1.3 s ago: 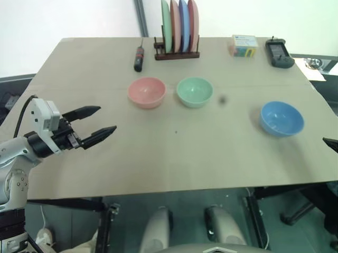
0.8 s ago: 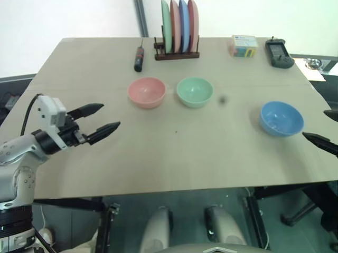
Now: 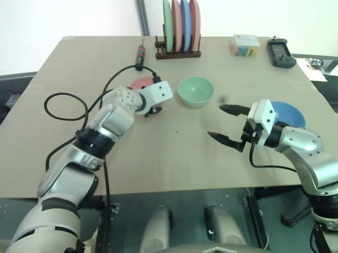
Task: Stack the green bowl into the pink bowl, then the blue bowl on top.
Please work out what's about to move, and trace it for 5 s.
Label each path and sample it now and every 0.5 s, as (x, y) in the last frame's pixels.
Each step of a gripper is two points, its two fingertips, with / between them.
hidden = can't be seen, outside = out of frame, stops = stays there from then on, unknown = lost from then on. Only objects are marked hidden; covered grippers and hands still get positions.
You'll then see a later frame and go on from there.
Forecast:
pink bowl: (147, 93) (149, 90) (173, 115) (177, 129) (174, 129) (174, 130) (174, 130) (178, 124) (178, 126) (176, 129) (174, 131)
green bowl: (195, 92) (195, 92) (195, 92) (195, 92) (195, 92) (194, 92) (186, 75) (180, 119) (179, 122) (176, 125) (174, 127)
blue bowl: (281, 119) (281, 119) (281, 119) (281, 119) (281, 119) (281, 119) (281, 119) (281, 119) (278, 117) (277, 115) (248, 106)
left gripper: (154, 95)/(162, 109) (157, 100)/(162, 107) (172, 126)/(176, 134) (174, 122)/(181, 141) (144, 113)/(157, 136) (118, 120)/(137, 140) (112, 119)/(132, 141) (96, 127)/(106, 154) (127, 111)/(134, 140) (146, 103)/(151, 132) (141, 112)/(146, 140)
right gripper: (219, 107)/(208, 132) (221, 110)/(209, 134) (232, 115)/(219, 138) (237, 107)/(223, 130) (208, 94)/(202, 116) (193, 106)/(190, 111) (186, 93)/(182, 99) (177, 116)/(177, 131) (230, 115)/(223, 125) (262, 114)/(252, 122) (237, 113)/(229, 120)

